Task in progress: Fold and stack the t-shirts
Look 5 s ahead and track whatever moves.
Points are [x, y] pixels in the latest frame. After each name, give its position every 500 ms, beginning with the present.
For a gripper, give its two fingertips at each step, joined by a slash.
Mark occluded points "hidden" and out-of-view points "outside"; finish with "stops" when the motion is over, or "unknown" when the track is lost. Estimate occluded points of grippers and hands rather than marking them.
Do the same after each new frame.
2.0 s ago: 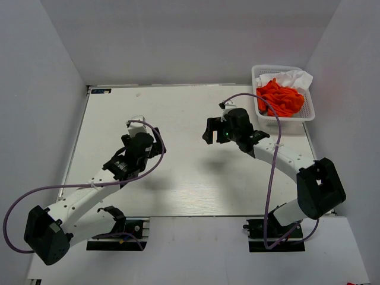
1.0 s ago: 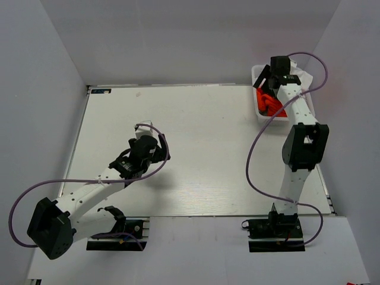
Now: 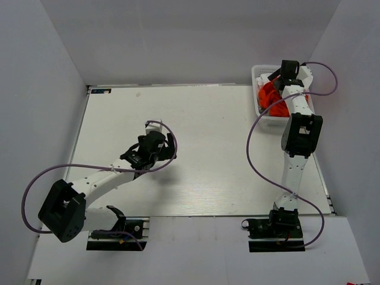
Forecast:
red t-shirt: [281, 99] [282, 98] [282, 97] [284, 94] [286, 80] [274, 72] [250, 89] [223, 130] [212, 144] stops
white t-shirt: [286, 83] [284, 83] [282, 83] [280, 80] [277, 63] [255, 61] [219, 83] [190, 126] [179, 139] stops
robot's left gripper: [155, 150]/[174, 149] [159, 147]/[178, 147] [162, 147]/[180, 147] [165, 146]/[183, 145] [164, 139]/[182, 139] [157, 136]/[176, 135] [149, 136]/[169, 134] [143, 145]/[162, 139] [142, 150]/[161, 144] [144, 151]/[163, 145] [143, 156]/[162, 150]
robot's right gripper: [274, 80]/[284, 93] [277, 73]/[287, 86] [279, 86]/[279, 86] [284, 76]/[285, 77] [291, 45]/[292, 45] [279, 19]/[280, 19] [227, 35]/[228, 35] [202, 79]/[203, 79] [199, 129]/[214, 127] [198, 122]/[214, 117] [175, 125]/[187, 113]

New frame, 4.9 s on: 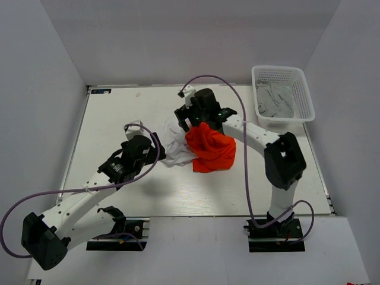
red t-shirt: [211, 144] [211, 145] [205, 146] [205, 147] stops
white t-shirt: [179, 139] [176, 146] [171, 146] [171, 125] [215, 98] [259, 71] [279, 89] [282, 100] stops
robot's left gripper: [144, 154]/[163, 148] [139, 162]/[158, 155] [139, 163]/[157, 156] [140, 160]/[158, 154] [143, 159]/[161, 153] [147, 155]/[166, 150] [151, 150]/[170, 146] [155, 147]/[173, 143] [155, 153]/[174, 150] [159, 161]/[175, 160] [174, 154]/[176, 154]
robot's right gripper: [180, 124]/[193, 113] [168, 148]/[176, 136] [165, 144]/[165, 144] [168, 97]/[168, 97] [213, 45]/[213, 45] [281, 9]/[281, 9] [292, 62]/[292, 62] [272, 79]/[289, 83] [232, 94]/[249, 92] [226, 149]/[244, 148] [222, 158]/[239, 157]

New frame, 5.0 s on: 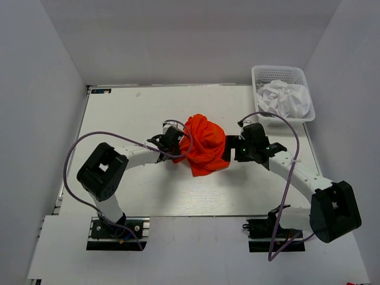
red t-shirt: [202, 145] [202, 145] [201, 142] [196, 128] [190, 111] [191, 134] [193, 147] [193, 147] [193, 147] [192, 146] [193, 141]
robot's left gripper: [172, 154]/[177, 154] [172, 155]/[172, 155] [167, 151]/[167, 151] [153, 113]/[153, 113] [90, 99]/[90, 99] [112, 107]/[112, 107] [124, 127]/[140, 120] [152, 130]/[170, 128] [175, 136]/[186, 138] [179, 131]/[179, 131] [173, 118]/[173, 118]
robot's right gripper: [222, 157]/[239, 157] [223, 160]/[234, 162] [226, 159]/[226, 159] [242, 108]/[242, 108] [284, 86]/[284, 86] [253, 97]/[253, 97] [220, 116]/[232, 117] [225, 123]/[242, 124] [223, 129]/[240, 127] [218, 119]/[233, 117] [230, 113]/[230, 113]

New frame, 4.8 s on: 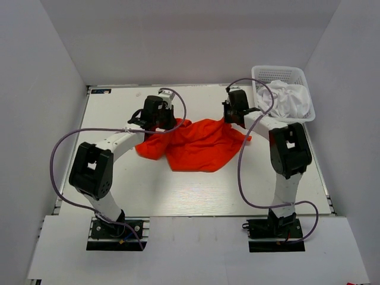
red t-shirt: [191, 144] [196, 136] [200, 135] [198, 142] [197, 141] [197, 140] [197, 140] [195, 138] [194, 137] [193, 137] [186, 144]
robot's left gripper: [176, 122]/[176, 122] [156, 99]/[156, 99] [141, 109]/[141, 109] [147, 118]/[164, 117] [141, 115]/[159, 112] [157, 116]/[174, 116] [157, 113]/[170, 114] [151, 101]/[153, 101] [134, 101]/[151, 99] [159, 131]/[174, 128] [131, 167]/[148, 159]
robot's right gripper: [227, 118]/[227, 118] [254, 82]/[254, 82] [273, 76]/[273, 76] [223, 94]/[229, 93] [215, 108]/[231, 106] [216, 137]/[231, 136] [218, 146]/[233, 145] [221, 147]/[237, 147] [220, 145]/[236, 144] [219, 143]/[235, 142] [216, 138]/[232, 137]

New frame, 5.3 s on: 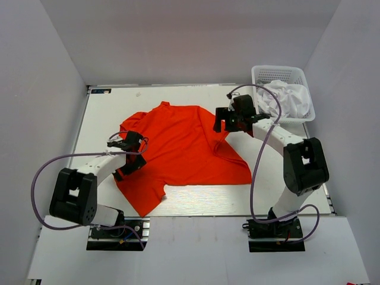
red t-shirt: [176, 152] [176, 152] [178, 151] [180, 147] stops
robot's left gripper: [122, 178]/[138, 168] [142, 146]/[159, 139] [146, 150]/[163, 145] [149, 146]/[165, 143] [145, 134]/[162, 130] [134, 128]/[150, 123] [134, 105]/[149, 99] [134, 113]/[145, 110] [134, 112]/[134, 112] [114, 104]/[122, 97] [125, 102]/[140, 94]
robot's right gripper: [213, 129]/[229, 128] [208, 128]/[223, 127] [217, 117]/[232, 118] [221, 102]/[235, 103] [213, 101]/[228, 99] [221, 144]/[238, 144] [221, 144]/[237, 144] [220, 141]/[237, 141] stops

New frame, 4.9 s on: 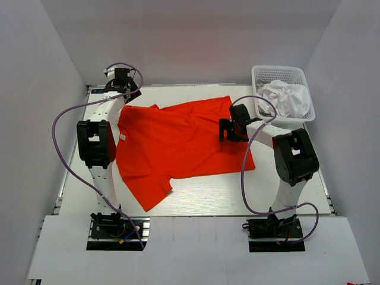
red t-shirt: [180, 145] [180, 145] [181, 136] [179, 126] [178, 124] [178, 124] [178, 125] [178, 128] [179, 128] [180, 123] [179, 118]
robot's left gripper: [120, 104]/[135, 95] [139, 124]/[154, 118] [141, 116]/[155, 110] [145, 104]/[159, 100] [130, 146]/[145, 136] [135, 182]/[146, 173] [141, 173]/[141, 173] [139, 181]/[139, 181] [147, 165]/[147, 165] [146, 128]/[146, 128] [138, 109]/[138, 109]
robot's right gripper: [221, 141]/[237, 141] [221, 140]/[237, 141] [221, 133]/[238, 135] [219, 123]/[235, 124] [226, 141]/[243, 145] [232, 146]/[249, 152] [236, 157]/[253, 163] [239, 157]/[239, 157] [236, 154]/[236, 154] [230, 127]/[230, 127] [233, 113]/[233, 113]

